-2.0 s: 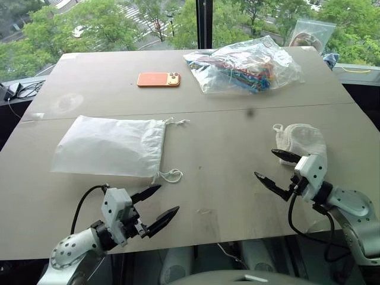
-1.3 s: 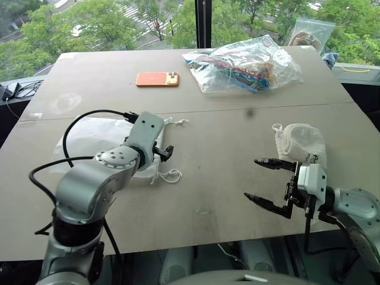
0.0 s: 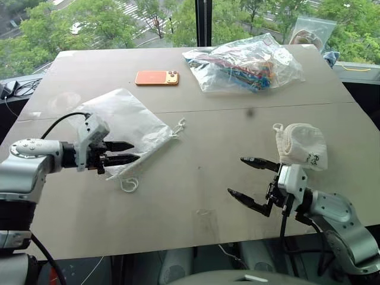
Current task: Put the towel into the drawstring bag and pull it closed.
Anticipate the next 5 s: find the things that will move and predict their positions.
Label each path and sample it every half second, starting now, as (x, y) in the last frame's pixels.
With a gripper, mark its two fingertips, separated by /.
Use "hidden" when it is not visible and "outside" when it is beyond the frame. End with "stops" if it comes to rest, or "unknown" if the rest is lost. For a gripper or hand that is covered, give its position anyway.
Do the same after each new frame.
white drawstring bag: (121, 131) (121, 130) (120, 126) (119, 121) (118, 117) (122, 119) (134, 120) (160, 128) (163, 131) (160, 135) (159, 130)
folded cream towel: (302, 147) (302, 147) (302, 147) (302, 147) (302, 147) (302, 147) (302, 147) (302, 147) (299, 148) (291, 147) (288, 151)
left gripper: (134, 146)/(140, 157) (129, 145)/(145, 159) (126, 139)/(145, 153) (126, 132)/(145, 145) (128, 125)/(145, 137) (133, 125)/(142, 132) (143, 123)/(144, 125) (179, 131)/(179, 132) (186, 138)/(186, 140) stops
right gripper: (227, 189)/(240, 159) (225, 190)/(238, 160) (227, 191)/(239, 161) (229, 191)/(240, 161) (230, 190)/(241, 160) (229, 189)/(241, 160) (228, 187)/(241, 158) (260, 134)/(284, 119) (288, 144)/(299, 143) (290, 144)/(293, 142) (278, 150)/(295, 140)

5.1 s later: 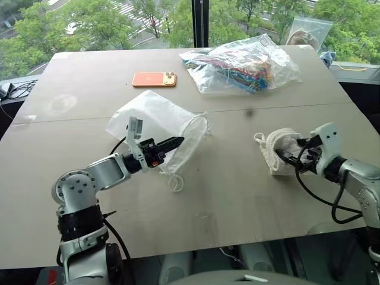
white drawstring bag: (159, 129) (158, 128) (157, 127) (156, 129) (161, 128) (170, 126) (183, 125) (175, 88) (178, 117) (170, 123) (181, 109)
folded cream towel: (288, 152) (289, 151) (290, 151) (286, 151) (269, 153) (245, 158) (212, 167) (213, 140) (216, 135) (205, 150) (205, 123)
left gripper: (183, 137)/(184, 139) (182, 142)/(182, 144) (179, 140)/(180, 142) (177, 140)/(178, 142) (183, 137)/(184, 139) (194, 131)/(195, 132) (207, 134)/(208, 136) (201, 148)/(201, 150) (197, 141)/(198, 142) (205, 135)/(205, 137) (206, 147)/(207, 149)
right gripper: (275, 151)/(295, 140) (282, 150)/(293, 146) (289, 134)/(312, 123) (284, 150)/(292, 147) (268, 154)/(270, 153) (246, 157)/(248, 156) (213, 165)/(215, 164) (206, 141)/(208, 140) (216, 135)/(218, 134) (201, 151)/(202, 150) (205, 133)/(207, 131)

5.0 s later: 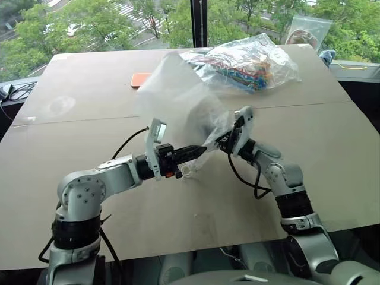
white drawstring bag: (181, 109) (171, 131) (171, 141) (173, 142) (172, 141) (172, 141) (170, 141) (176, 138) (183, 134) (187, 141) (187, 140)
folded cream towel: (205, 123) (195, 143) (193, 148) (191, 152) (191, 150) (191, 148) (191, 148) (195, 146) (199, 144) (199, 153) (200, 153)
left gripper: (206, 147)/(207, 149) (208, 137)/(208, 138) (195, 141)/(196, 144) (184, 154)/(187, 158) (185, 153)/(188, 157) (185, 153)/(188, 156) (188, 150)/(191, 153) (189, 139)/(193, 142) (190, 126)/(194, 129) (175, 156)/(185, 169) (188, 179)/(199, 193)
right gripper: (205, 133)/(207, 131) (199, 140)/(207, 133) (213, 147)/(228, 133) (219, 148)/(233, 133) (218, 144)/(232, 128) (216, 141)/(230, 123) (211, 133)/(226, 117) (222, 123)/(230, 115) (236, 112)/(238, 109) (234, 116)/(236, 112) (236, 121)/(239, 118)

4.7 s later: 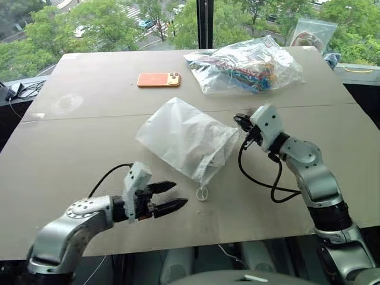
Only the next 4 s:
white drawstring bag: (187, 140) (187, 140) (187, 128) (186, 116) (196, 90) (204, 65) (209, 59) (214, 69) (217, 75)
folded cream towel: (200, 153) (200, 153) (196, 140) (192, 127) hidden hidden hidden hidden hidden
left gripper: (176, 184)/(188, 200) (195, 176)/(206, 188) (176, 150)/(183, 158) (158, 125)/(160, 128) (141, 88)/(143, 90) (113, 49)/(116, 51) (111, 60)/(118, 65) (132, 107)/(148, 117) (141, 142)/(160, 153)
right gripper: (233, 118)/(236, 115) (238, 123)/(240, 120) (241, 115)/(243, 112) (244, 108)/(246, 105) (272, 66)/(276, 64) (316, 22)/(320, 20) (318, 44)/(325, 38) (285, 113)/(298, 100) (266, 163)/(285, 144)

